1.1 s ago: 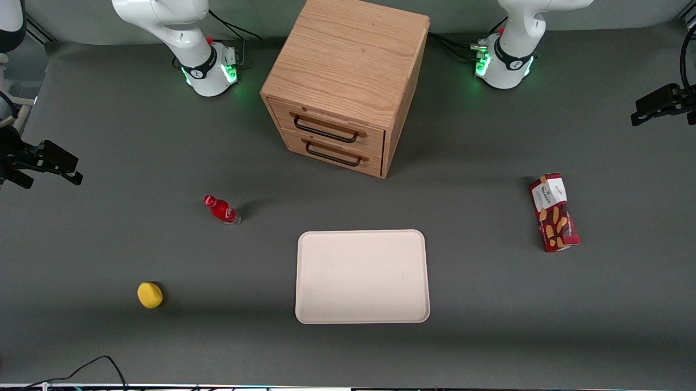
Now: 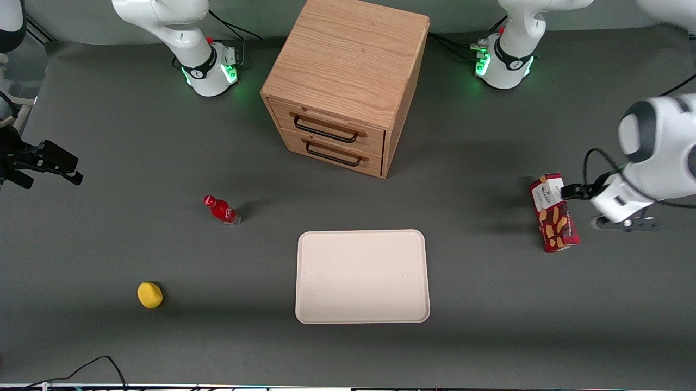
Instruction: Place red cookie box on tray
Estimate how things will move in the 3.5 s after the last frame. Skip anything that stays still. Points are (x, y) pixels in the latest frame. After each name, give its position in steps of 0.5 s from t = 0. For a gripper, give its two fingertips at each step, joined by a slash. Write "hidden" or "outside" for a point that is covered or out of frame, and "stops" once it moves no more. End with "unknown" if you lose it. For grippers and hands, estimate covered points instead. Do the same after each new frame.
red cookie box: (555, 213) (555, 213) (558, 213) (593, 191) (503, 206) (423, 259) (414, 273) (413, 273)
gripper: (564, 197)/(599, 199) (544, 212)/(565, 214) (557, 213)/(559, 213) (597, 193)/(600, 193) (489, 198)/(492, 197) (418, 266)/(421, 266) (413, 275)/(426, 275) (465, 234)/(503, 230)

